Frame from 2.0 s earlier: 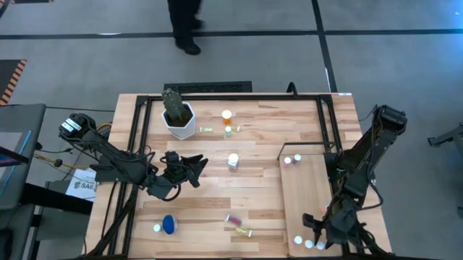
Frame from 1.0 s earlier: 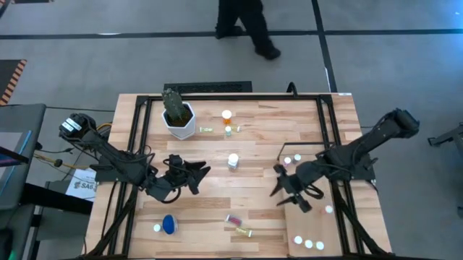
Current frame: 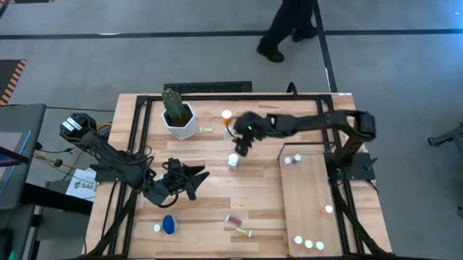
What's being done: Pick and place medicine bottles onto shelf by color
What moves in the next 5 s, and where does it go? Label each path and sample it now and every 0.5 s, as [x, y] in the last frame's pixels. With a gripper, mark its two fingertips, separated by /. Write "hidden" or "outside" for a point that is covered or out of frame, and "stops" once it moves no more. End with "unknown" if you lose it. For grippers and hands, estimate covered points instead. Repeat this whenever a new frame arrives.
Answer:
small teal bottle with white cap: [228, 131] hidden hidden hidden hidden hidden hidden hidden [308, 204] [326, 228] [331, 235]
robot's right gripper: [232, 141]/[235, 133] [224, 129]/[228, 123] [224, 129]/[230, 121] [224, 133]/[230, 125] [223, 134]/[229, 127] [227, 133]/[230, 130] [234, 145]/[236, 140] [275, 184]/[272, 177] [309, 210]/[305, 203] [328, 235]/[321, 229] [335, 241]/[328, 236]

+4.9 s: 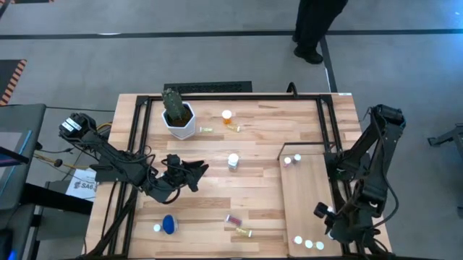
small teal bottle with white cap: [331, 235] [331, 235] [343, 240] [336, 240] [329, 239] stops

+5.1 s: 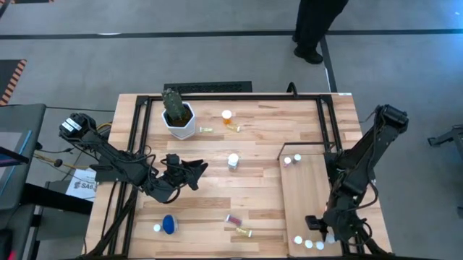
robot's left gripper: [203, 161]/[208, 164] [203, 160]/[208, 164] [205, 163]/[209, 168] [207, 166]/[211, 172] [204, 172]/[207, 177] [202, 173]/[205, 179] [203, 176]/[206, 183] stops
robot's right gripper: [336, 241]/[323, 241] [328, 231]/[316, 228] [278, 191]/[273, 180] [254, 176]/[254, 165] [238, 162]/[240, 152] [232, 157]/[237, 146] [232, 157]/[233, 144] [238, 162]/[236, 149] [238, 170]/[231, 154] stops

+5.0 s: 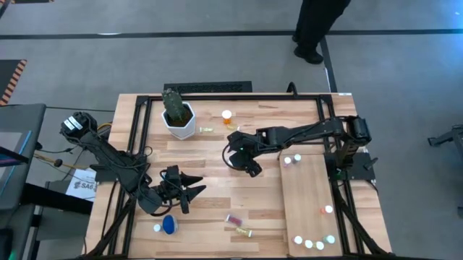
robot's right gripper: [237, 167]/[228, 152] [239, 166]/[229, 152] [238, 168]/[228, 155] [236, 167]/[227, 154] [236, 169]/[227, 156] [238, 169]/[230, 159] [243, 169]/[238, 161] [253, 177]/[249, 168] [277, 194]/[274, 184] [298, 206]/[296, 196] [303, 221]/[302, 210]

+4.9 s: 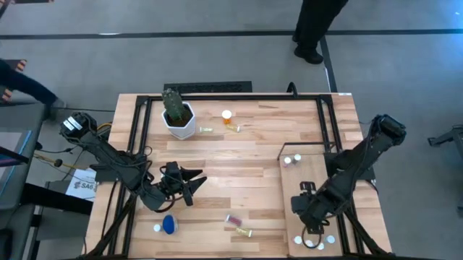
robot's right gripper: [303, 218]/[301, 208] [307, 227]/[305, 216] [308, 232]/[307, 221] [308, 233]/[307, 222] [309, 234]/[307, 221] [308, 236]/[306, 223] [309, 235]/[308, 222] [309, 236]/[308, 223] [309, 234]/[308, 221] [310, 235]/[308, 220] [313, 235]/[311, 219]

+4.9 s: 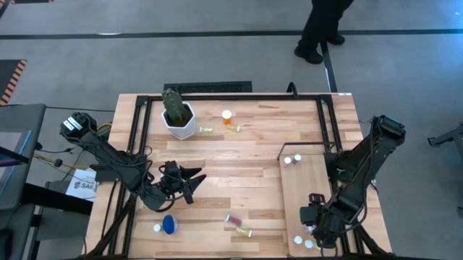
robot's left gripper: [202, 169]/[206, 175] [202, 169]/[206, 175] [203, 173]/[207, 180] [210, 190]/[211, 198] [212, 190]/[214, 199] [171, 177]/[175, 185] [158, 171]/[159, 180] [163, 173]/[164, 181] [170, 172]/[171, 180] [169, 172]/[170, 179] [172, 176]/[174, 179]
robot's right gripper: [312, 236]/[309, 220] [316, 231]/[314, 213] [276, 206]/[274, 189] [273, 212]/[269, 195] [275, 216]/[272, 198] [274, 213]/[272, 196] [268, 202]/[267, 185] [265, 197]/[264, 180] stops

